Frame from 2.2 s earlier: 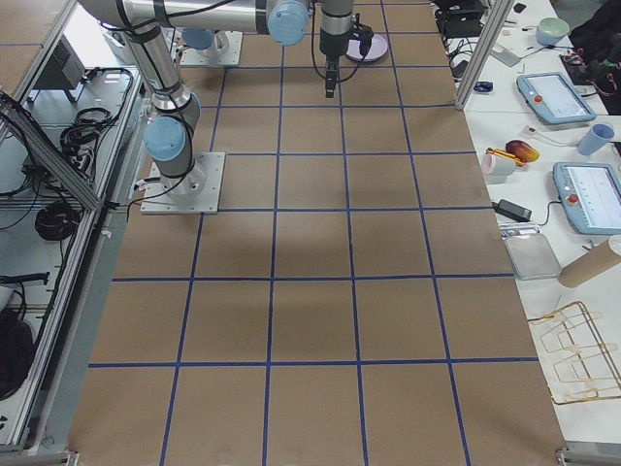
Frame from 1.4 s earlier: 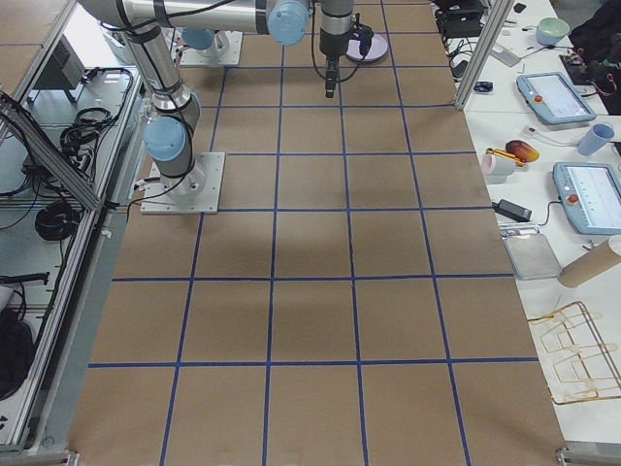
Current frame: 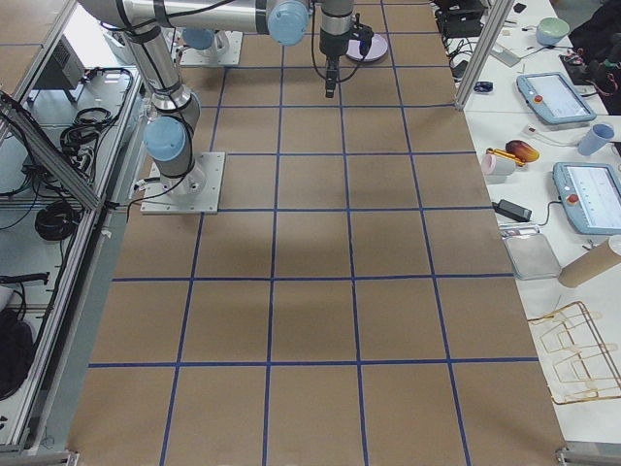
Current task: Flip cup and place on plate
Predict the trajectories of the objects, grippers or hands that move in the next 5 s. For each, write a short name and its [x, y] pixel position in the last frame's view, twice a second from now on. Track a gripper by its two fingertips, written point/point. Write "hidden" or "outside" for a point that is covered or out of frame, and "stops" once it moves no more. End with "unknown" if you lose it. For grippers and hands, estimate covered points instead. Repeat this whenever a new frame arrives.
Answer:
robot's left gripper: outside outside outside outside outside outside outside outside outside stops

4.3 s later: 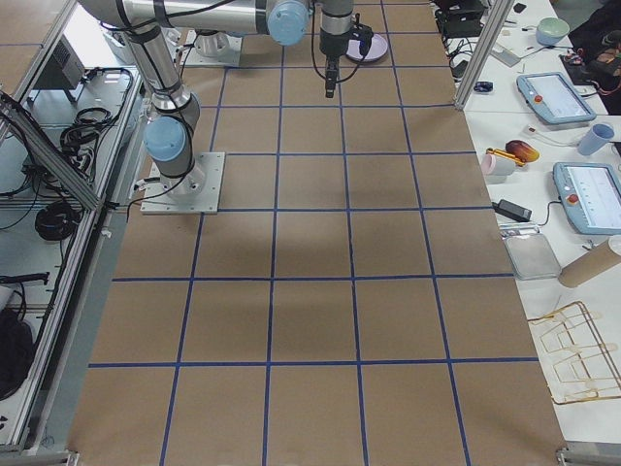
robot's left gripper: outside [295, 2]/outside [295, 2]/outside [296, 3]/[298, 0] outside outside outside outside outside [357, 0]/[357, 2] [359, 12]/[359, 13]

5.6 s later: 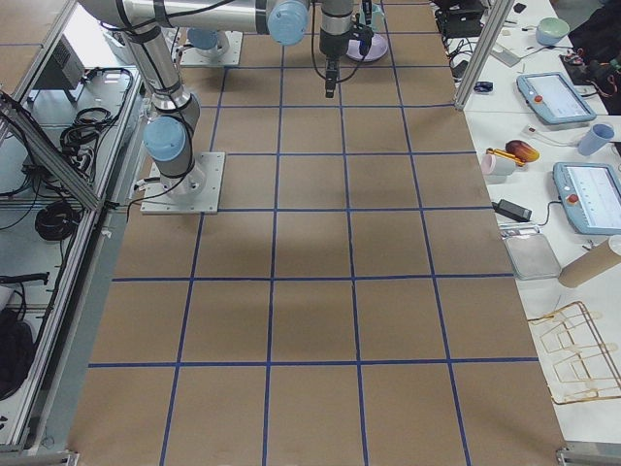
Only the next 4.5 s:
light teal cup: [372, 16] [374, 25] [372, 29] stops
robot's left gripper: [361, 23]/[361, 24] [363, 30]/[363, 32] [362, 34]/[362, 36] [358, 27]/[362, 37] [359, 12]/[363, 24] outside/[359, 2] outside outside outside outside

